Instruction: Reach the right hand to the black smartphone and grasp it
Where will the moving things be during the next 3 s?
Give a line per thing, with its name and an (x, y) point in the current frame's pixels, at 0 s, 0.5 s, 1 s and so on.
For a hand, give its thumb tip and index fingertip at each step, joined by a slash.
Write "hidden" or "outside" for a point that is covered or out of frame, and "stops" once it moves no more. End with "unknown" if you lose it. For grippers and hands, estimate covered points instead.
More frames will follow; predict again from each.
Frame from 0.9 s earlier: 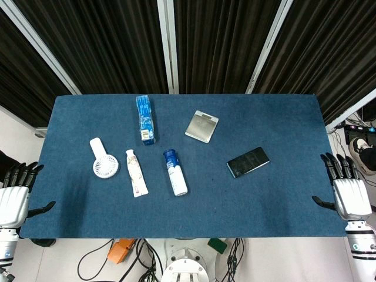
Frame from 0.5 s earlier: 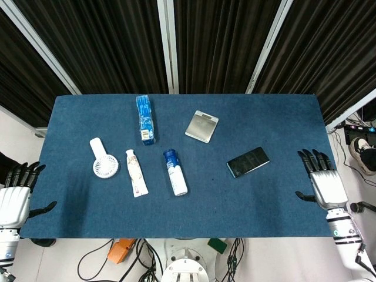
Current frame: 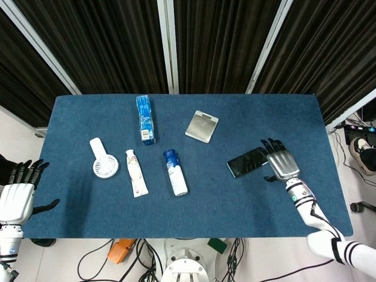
black and teal smartphone: (248, 162) (248, 162) (248, 162) (248, 160) (249, 158) (245, 152) (245, 152)
right robot hand: (264, 177)/(260, 149) (256, 175)/(252, 150) (252, 173)/(247, 149) (253, 169)/(246, 149) (255, 163)/(247, 148) (250, 153)/(241, 134) (258, 147)/(250, 125)

